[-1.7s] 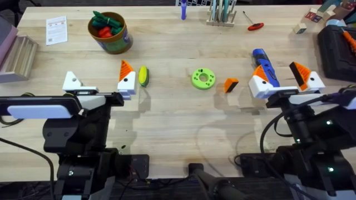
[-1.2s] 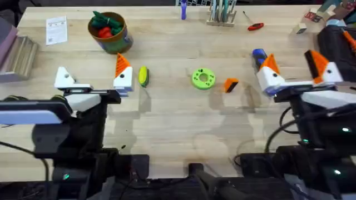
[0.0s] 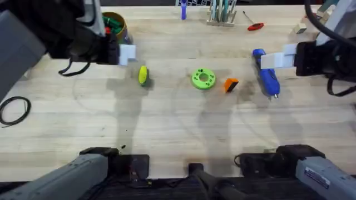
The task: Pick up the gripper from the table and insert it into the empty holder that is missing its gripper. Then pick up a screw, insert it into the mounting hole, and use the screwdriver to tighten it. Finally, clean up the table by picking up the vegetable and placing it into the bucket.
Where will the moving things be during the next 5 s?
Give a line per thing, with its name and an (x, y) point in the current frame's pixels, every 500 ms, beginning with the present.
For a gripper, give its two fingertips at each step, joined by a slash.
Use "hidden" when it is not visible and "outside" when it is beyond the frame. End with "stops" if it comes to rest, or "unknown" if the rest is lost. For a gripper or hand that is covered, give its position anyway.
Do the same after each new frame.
left gripper: (86, 60)/(127, 59) (109, 67)/(143, 68) (129, 73)/(154, 76) (134, 67)/(144, 71) (121, 43)/(138, 46) (105, 39)/(145, 43) (92, 35)/(144, 36) (80, 30)/(137, 25) (80, 34)/(138, 30) (100, 52)/(152, 58) (120, 69)/(166, 85)

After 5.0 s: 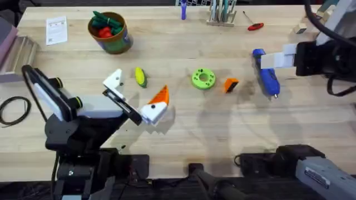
left gripper: (120, 69)/(166, 85) (128, 72)/(171, 94) (136, 75)/(177, 104) (139, 77)/(179, 107) stops
right gripper: (275, 66)/(320, 64) (275, 66)/(320, 64) (275, 66)/(320, 64) (275, 66)/(320, 64) (268, 67)/(310, 65) (241, 72)/(274, 69) (227, 77)/(256, 74) (223, 84)/(249, 81) (224, 85)/(245, 83) (227, 84)/(239, 83) (230, 78)/(234, 78)

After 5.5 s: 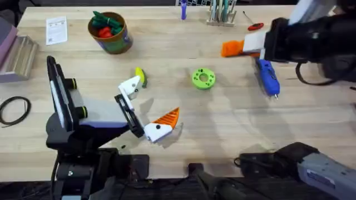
orange gripper finger with black pad: (231, 48) (196, 58) (173, 68) (167, 75) (164, 80) (158, 85) (153, 88) (152, 87) (151, 88) stops
right gripper: (234, 48)/(237, 51) (203, 56)/(205, 61) (182, 65)/(184, 69) (177, 70)/(180, 76) (173, 75)/(176, 81) (167, 79)/(170, 86) (163, 80)/(167, 87) (162, 79)/(166, 86) (160, 79)/(164, 86) (158, 79)/(162, 86) (156, 79)/(160, 86)

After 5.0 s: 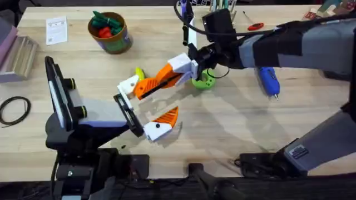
orange gripper finger with black pad: (148, 88) (147, 87) (145, 86) stops
left gripper: (138, 75)/(177, 106) (139, 76)/(178, 107) (139, 76)/(179, 107) (139, 76)/(178, 106) (139, 76)/(178, 106) (138, 76)/(177, 105) (138, 76)/(177, 105) (138, 76)/(177, 105) (146, 77)/(178, 106) (159, 80)/(179, 107) (160, 81)/(179, 107)
right gripper: (156, 79)/(160, 86) (154, 79)/(159, 86) (152, 78)/(156, 85) (150, 77)/(154, 84) (147, 78)/(152, 85) (146, 78)/(151, 85) (146, 78)/(151, 85) (146, 78)/(151, 85) (145, 77)/(152, 86) (143, 74)/(154, 89) (165, 42)/(174, 57)

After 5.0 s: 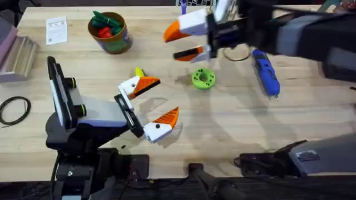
small black screw: (201, 71) (201, 71) (201, 71) (201, 71) (201, 71) (201, 71) (201, 71) (201, 71) (204, 71) (207, 57) (210, 38)
right gripper: (165, 42)/(174, 57) (190, 45)/(211, 50) (200, 51)/(227, 44) (193, 65)/(213, 59) (193, 73)/(211, 69) (194, 72)/(209, 68) (194, 75)/(209, 72) (199, 73)/(205, 72) (202, 71)/(205, 71) (206, 57)/(208, 57) (192, 42)/(195, 41)

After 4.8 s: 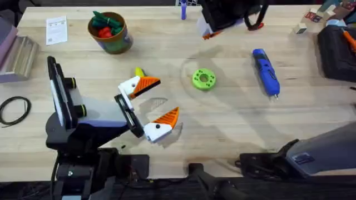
right gripper: (208, 38)/(211, 38) (169, 47)/(171, 47) (150, 70)/(153, 70) (139, 83)/(142, 83) (139, 81)/(141, 81) (138, 81)/(141, 81) (137, 82)/(140, 82) (137, 82)/(140, 82) (136, 83)/(139, 83) (135, 84)/(137, 84) (133, 84)/(136, 84)

